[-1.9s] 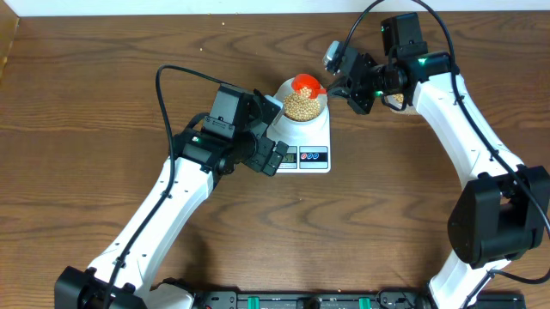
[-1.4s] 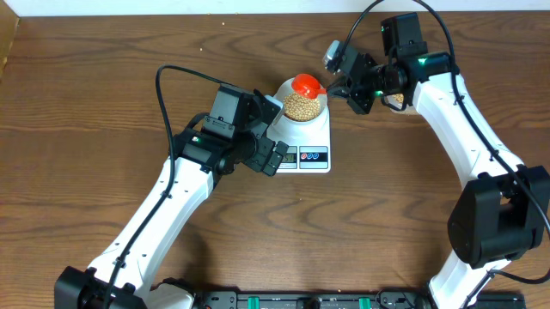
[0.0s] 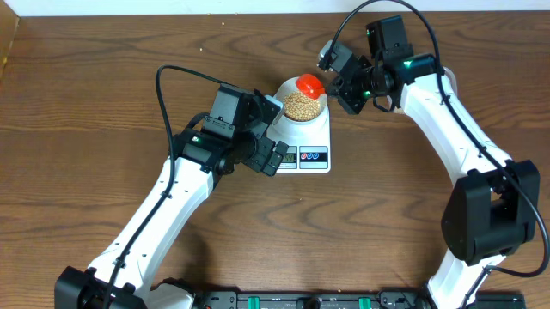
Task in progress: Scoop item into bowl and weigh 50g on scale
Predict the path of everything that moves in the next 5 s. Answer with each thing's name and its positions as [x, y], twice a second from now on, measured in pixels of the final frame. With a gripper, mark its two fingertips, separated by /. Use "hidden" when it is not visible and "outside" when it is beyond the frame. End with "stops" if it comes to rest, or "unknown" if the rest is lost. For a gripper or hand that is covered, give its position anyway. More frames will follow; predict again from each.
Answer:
red plastic scoop: [315, 88] [315, 92] [314, 94] [313, 97] [306, 102] [300, 106] [304, 102] [312, 94] [313, 90] [313, 87] [325, 80]
robot's right gripper: [328, 91]/[328, 91] [325, 96]/[325, 96] [324, 101]/[324, 101] [323, 102]/[323, 102] [316, 106]/[316, 106] [311, 109]/[311, 109] [315, 105]/[315, 105] [330, 95]/[330, 95] [331, 92]/[331, 92] [333, 90]/[333, 90] [346, 83]/[346, 83]

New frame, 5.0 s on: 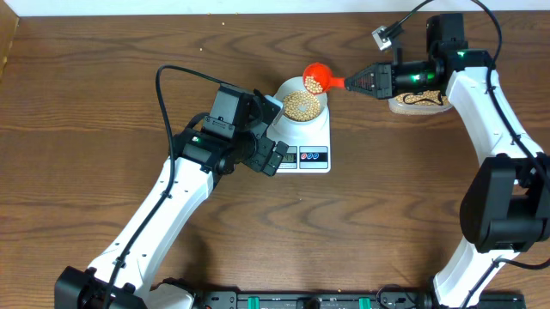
red plastic scoop: [325, 80] [327, 80] [326, 82] [317, 88] stops
robot's right gripper: [346, 83]/[346, 83] [348, 83]/[348, 83] [343, 85]/[343, 85] [338, 89]/[338, 89] [329, 94]/[329, 94] stops

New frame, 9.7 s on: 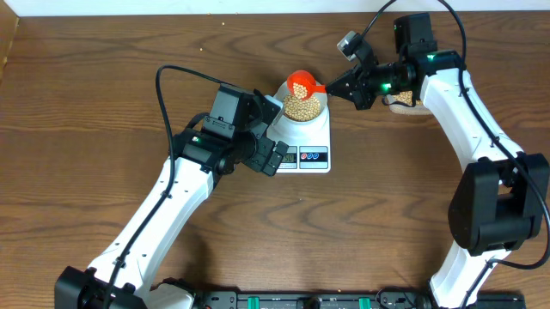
red plastic scoop: [308, 86] [309, 81] [375, 62] [413, 71] [439, 79] [437, 79] hidden hidden [403, 68] [403, 63] [421, 72]
robot's right gripper: [327, 89]/[327, 89] [331, 83]/[331, 83] [398, 69]/[398, 69] [447, 79]/[447, 79] [454, 85]/[454, 85] [447, 80]/[447, 80] [436, 83]/[436, 83] [431, 82]/[431, 82] [406, 74]/[406, 74] [415, 69]/[415, 69] [435, 77]/[435, 77]

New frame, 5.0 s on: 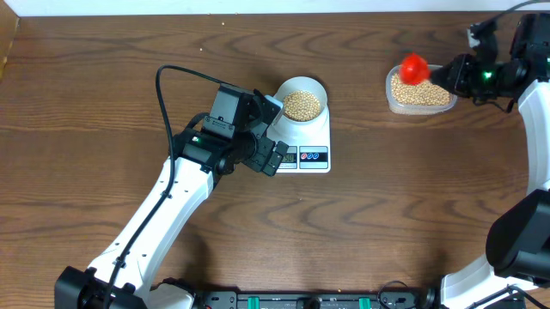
red plastic scoop: [421, 72] [433, 91] [434, 98] [432, 101] stops
robot's right gripper: [435, 77]/[435, 77] [444, 87]/[444, 87] [432, 107]/[440, 119] [424, 130]/[438, 144] [436, 142]/[472, 156] [449, 191]/[507, 200] [470, 175]/[536, 183] [428, 153]/[483, 150] [411, 170]/[460, 168] stops

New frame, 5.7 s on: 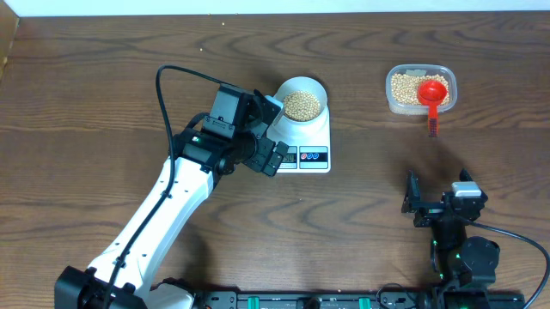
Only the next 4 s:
robot's left gripper: [251, 129]/[284, 152] [229, 118]/[267, 140] [173, 120]/[220, 135] [154, 159]/[201, 165] [154, 172]/[200, 176] [150, 173]/[196, 175] stops

